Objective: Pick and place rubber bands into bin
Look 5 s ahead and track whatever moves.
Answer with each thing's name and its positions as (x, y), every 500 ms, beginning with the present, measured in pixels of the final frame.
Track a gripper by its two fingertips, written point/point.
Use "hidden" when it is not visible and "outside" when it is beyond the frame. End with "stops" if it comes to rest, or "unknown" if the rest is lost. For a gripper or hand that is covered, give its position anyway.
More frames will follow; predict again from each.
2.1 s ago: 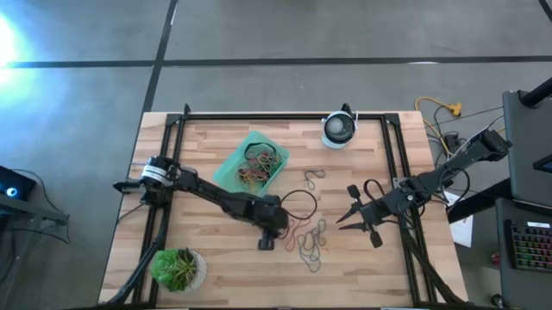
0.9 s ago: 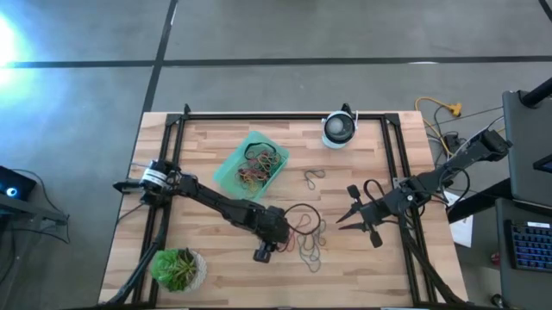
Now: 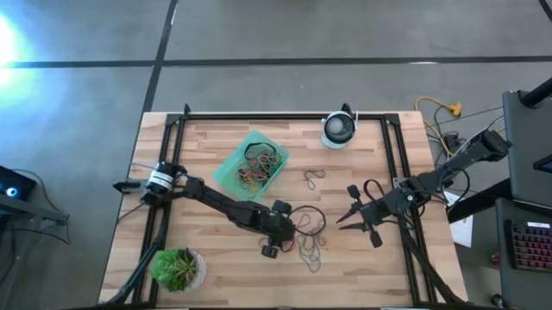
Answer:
pinkish-red rubber band: (274, 239) (274, 239) (274, 239) (274, 239) hidden hidden hidden hidden hidden hidden (265, 159)
robot's left gripper: (289, 231)/(287, 239) (289, 228)/(288, 235) (286, 231)/(286, 233) (287, 230)/(287, 230) (290, 222)/(290, 222) (291, 210)/(291, 210) (281, 183)/(281, 183) (266, 152)/(266, 152) (256, 145)/(256, 145) (257, 147)/(259, 152) (268, 184)/(268, 191)

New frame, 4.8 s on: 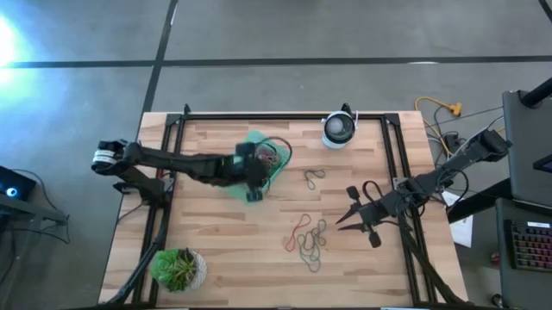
robot's left gripper: (265, 163)/(266, 170) (268, 214)/(267, 222) (258, 222)/(257, 230) stops
robot's right gripper: (338, 228)/(336, 224) (321, 206)/(321, 202) (310, 182)/(311, 178) (309, 178)/(310, 170) (312, 174)/(313, 167) (313, 177)/(314, 171) (313, 176)/(314, 171) (316, 175)/(316, 175) (315, 181)/(315, 181) (309, 181)/(309, 181) (305, 175)/(305, 175)

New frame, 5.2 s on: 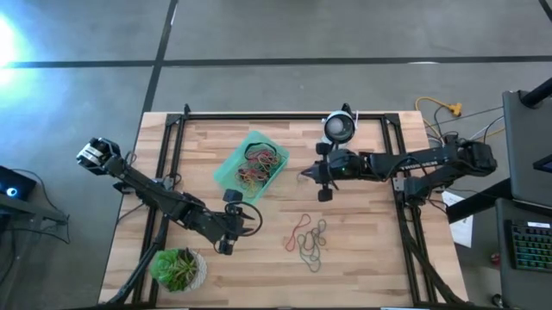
gray rubber band: (303, 177) (286, 172) (273, 163) (262, 159) stops
robot's right gripper: (303, 174)/(303, 174) (290, 166)/(290, 166) (276, 155)/(276, 155) (264, 152)/(264, 152) (264, 156)/(265, 151) (279, 178)/(278, 169) (307, 214)/(305, 207) (320, 226)/(319, 220) (318, 232)/(317, 227) (317, 233)/(316, 229) (318, 238)/(317, 234)

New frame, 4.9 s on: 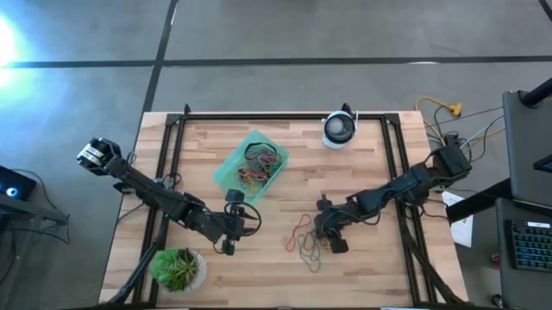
robot's right gripper: (318, 237)/(317, 233) (318, 238)/(317, 233) (319, 241)/(317, 234) (318, 242)/(317, 236) (319, 238)/(319, 238) (318, 235)/(318, 235) (322, 223)/(322, 223) (319, 222)/(319, 222) (318, 222)/(318, 222) (319, 225)/(318, 223) (321, 230)/(320, 225)

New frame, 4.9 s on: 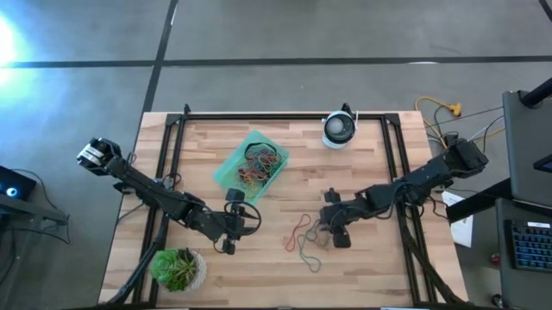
dark gray rubber band: (321, 235) (323, 236) (323, 236) (323, 236) (322, 237) (322, 239) (309, 233) (296, 227) (280, 199) (263, 156) (262, 157)
robot's right gripper: (321, 229)/(320, 224) (322, 232)/(321, 225) (321, 228)/(320, 222) (325, 245)/(324, 239) (324, 250)/(323, 244) (321, 249)/(321, 245) (319, 248)/(319, 248) (306, 236)/(306, 236) (283, 183)/(283, 183) (267, 149)/(267, 149) (260, 156)/(260, 152)

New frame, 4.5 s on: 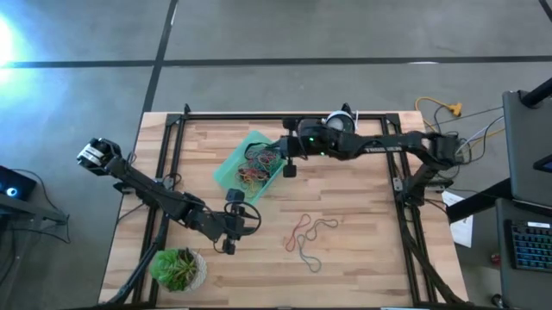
robot's left gripper: (258, 219)/(257, 227) (258, 219)/(257, 227) (260, 222)/(259, 230) (282, 233)/(280, 241) (289, 243)/(285, 250) (290, 245)/(286, 251) (289, 246)/(285, 252) (287, 249)/(286, 251) (284, 245)/(284, 245) (289, 221)/(289, 221) (286, 236)/(286, 236)
robot's right gripper: (267, 149)/(267, 149) (260, 156)/(260, 152) (293, 189)/(291, 180) (331, 229)/(328, 219) (344, 239)/(341, 230) stops

